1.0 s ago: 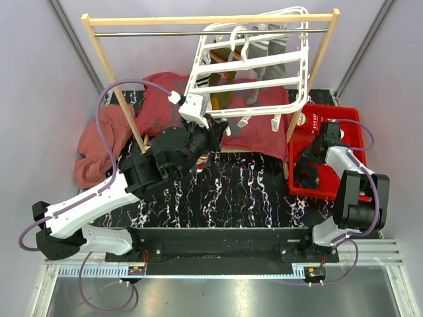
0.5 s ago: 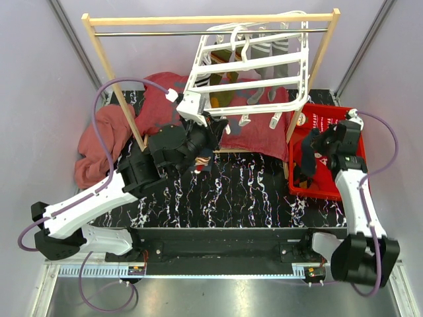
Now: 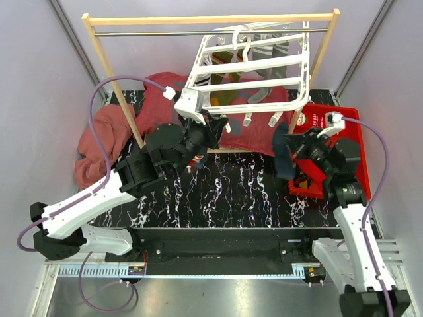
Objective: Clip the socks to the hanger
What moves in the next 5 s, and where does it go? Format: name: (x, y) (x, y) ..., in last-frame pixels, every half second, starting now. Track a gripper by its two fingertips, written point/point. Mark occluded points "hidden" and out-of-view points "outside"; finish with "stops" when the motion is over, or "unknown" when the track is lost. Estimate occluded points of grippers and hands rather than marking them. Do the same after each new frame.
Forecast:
dark navy sock: (283, 151) (240, 156) (239, 153) (238, 154) (238, 154) (238, 154) (240, 148) (234, 146) (241, 141) (237, 144) (239, 140)
white plastic clip hanger: (252, 68) (253, 68) (256, 68) (258, 66) (260, 65) (261, 65) (258, 69) stops
left gripper: (227, 119)/(222, 127) (231, 120)/(225, 127) (235, 120)/(229, 128) (237, 121)/(232, 129) (240, 122)/(235, 130) (246, 124)/(240, 133) (242, 129)/(229, 148) (201, 136)/(191, 158) (158, 145)/(155, 165) (125, 157)/(126, 181) (114, 160)/(117, 187)
right gripper: (284, 137)/(286, 142) (240, 145)/(242, 149) (239, 141)/(241, 144) (239, 140)/(240, 143) (239, 139)/(240, 143) (241, 138)/(242, 141) (252, 136)/(247, 143) (262, 143)/(262, 157) (302, 133)/(293, 155) (330, 127)/(319, 151) (346, 124)/(331, 149)

